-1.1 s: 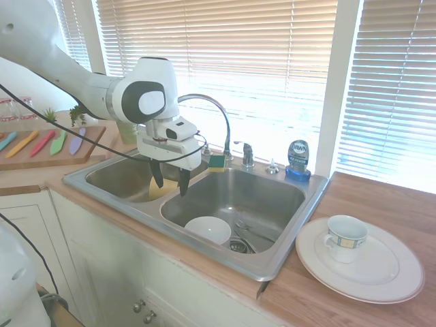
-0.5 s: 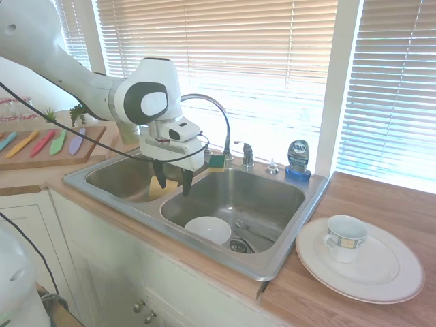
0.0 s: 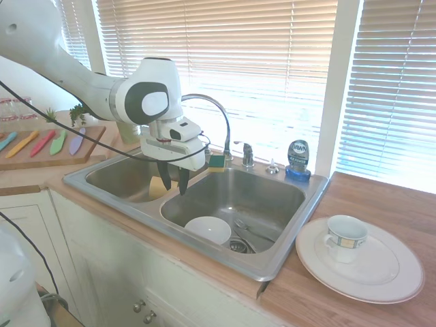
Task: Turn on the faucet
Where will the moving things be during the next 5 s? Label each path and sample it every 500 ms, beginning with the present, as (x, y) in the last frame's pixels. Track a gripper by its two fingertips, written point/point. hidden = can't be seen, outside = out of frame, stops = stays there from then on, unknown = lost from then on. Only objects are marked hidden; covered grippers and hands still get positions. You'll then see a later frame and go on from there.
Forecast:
gripper: (185, 195)/(172, 189) (183, 193)/(177, 191) (187, 191)/(186, 191) (214, 177)/(214, 177) (234, 165)/(234, 165) (240, 150)/(240, 150) (238, 143)/(238, 143) (237, 145)/(237, 145) (228, 166)/(228, 166) (203, 179)/(203, 179) (181, 186)/(181, 186)

